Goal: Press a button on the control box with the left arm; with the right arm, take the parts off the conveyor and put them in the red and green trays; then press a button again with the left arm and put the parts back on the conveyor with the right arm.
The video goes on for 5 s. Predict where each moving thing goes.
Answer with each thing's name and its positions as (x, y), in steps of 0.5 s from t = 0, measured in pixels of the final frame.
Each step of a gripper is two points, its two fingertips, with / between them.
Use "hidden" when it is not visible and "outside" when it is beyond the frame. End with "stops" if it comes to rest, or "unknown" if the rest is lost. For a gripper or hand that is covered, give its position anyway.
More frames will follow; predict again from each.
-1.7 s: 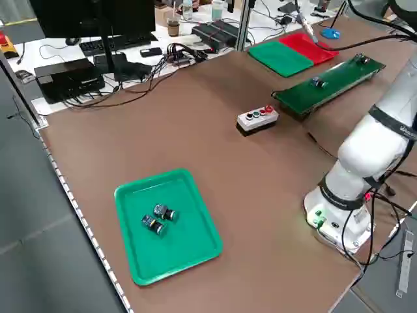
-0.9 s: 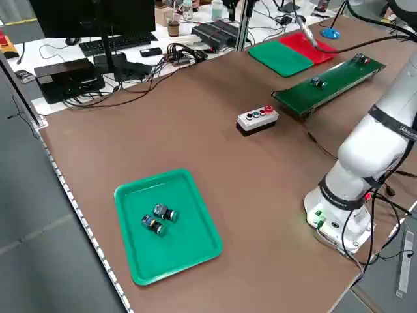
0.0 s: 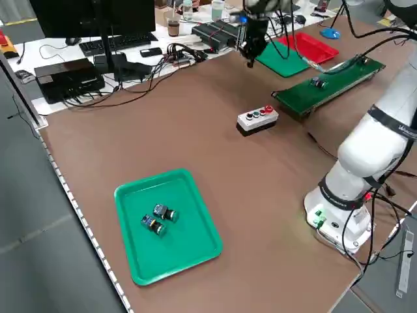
left gripper: (249, 67)/(251, 67) (255, 88)/(258, 88) (261, 105)/(263, 105) (262, 109)/(265, 109) (263, 111)/(265, 111) (263, 112)/(265, 112) (263, 112)/(265, 112) (261, 106)/(264, 106) (252, 81)/(255, 81) (236, 42)/(239, 42) (220, 4)/(223, 4)

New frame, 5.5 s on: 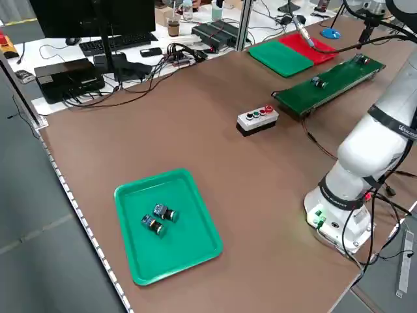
black push-button switch with red cap: (362, 59) (362, 59) (362, 59) (362, 59) (358, 55) (349, 44) (338, 38) (321, 47) (320, 47) stops
left gripper: (218, 7)/(221, 7) (219, 9)/(222, 9) (220, 10)/(223, 10) (220, 12)/(222, 12) (219, 14)/(222, 14) (221, 15)/(223, 15) stops
right gripper: (357, 50)/(362, 46) (357, 54)/(362, 51) (357, 59)/(362, 56) (357, 61)/(362, 58) (355, 57)/(359, 54) (346, 46)/(349, 43) (335, 39)/(339, 36) (319, 48)/(323, 46) (324, 36)/(329, 33) (330, 24)/(335, 21) (335, 14)/(340, 11)

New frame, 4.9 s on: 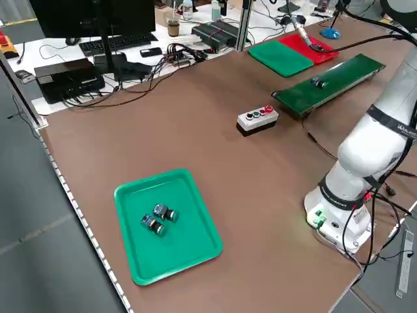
right gripper: (335, 14)/(340, 11) outside outside outside outside outside outside outside outside outside (328, 60)/(337, 57)

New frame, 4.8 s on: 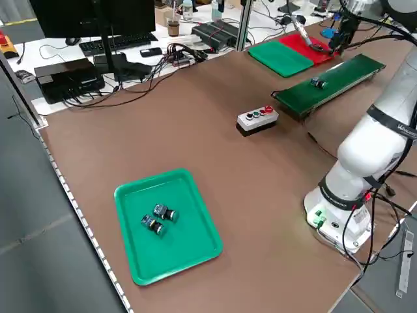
black push-button switch with green cap: (319, 83) (319, 83) (319, 83) (319, 83) (315, 75) (309, 64) (301, 54) (297, 54) (294, 56) (294, 59) (294, 59)
right gripper: (330, 56)/(339, 53) (325, 66)/(333, 63) (320, 76)/(327, 73) (315, 85)/(321, 82) (312, 77)/(317, 74) (306, 65)/(311, 63) (298, 55)/(302, 52) (293, 55)/(298, 53) (291, 57)/(295, 55) (291, 58)/(297, 55) (295, 42)/(302, 41)

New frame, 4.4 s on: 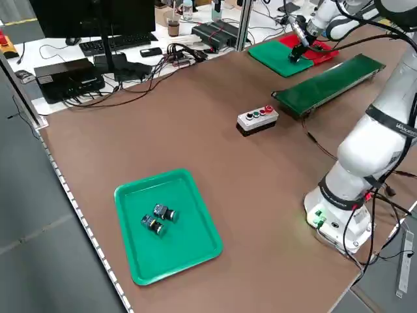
left gripper: (216, 12)/(219, 12) (216, 12)/(219, 12) (216, 12)/(219, 12) (216, 12)/(219, 12) (215, 12)/(218, 12) (216, 12)/(218, 12) (216, 12)/(219, 12) (218, 11)/(220, 11) (222, 9)/(224, 9) (227, 19)/(230, 19) (233, 29)/(236, 29)
right gripper: (291, 61)/(296, 58) (294, 45)/(301, 44) (298, 29)/(306, 29) (301, 16)/(309, 18) outside outside outside outside outside outside outside

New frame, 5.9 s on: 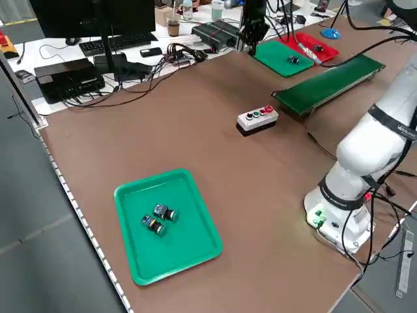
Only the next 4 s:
left gripper: (251, 55)/(253, 55) (253, 86)/(256, 86) (255, 111)/(258, 111) (256, 114)/(259, 114) (256, 111)/(258, 111) (255, 104)/(258, 104) (253, 92)/(255, 92) (243, 58)/(245, 58) (233, 24)/(235, 24)

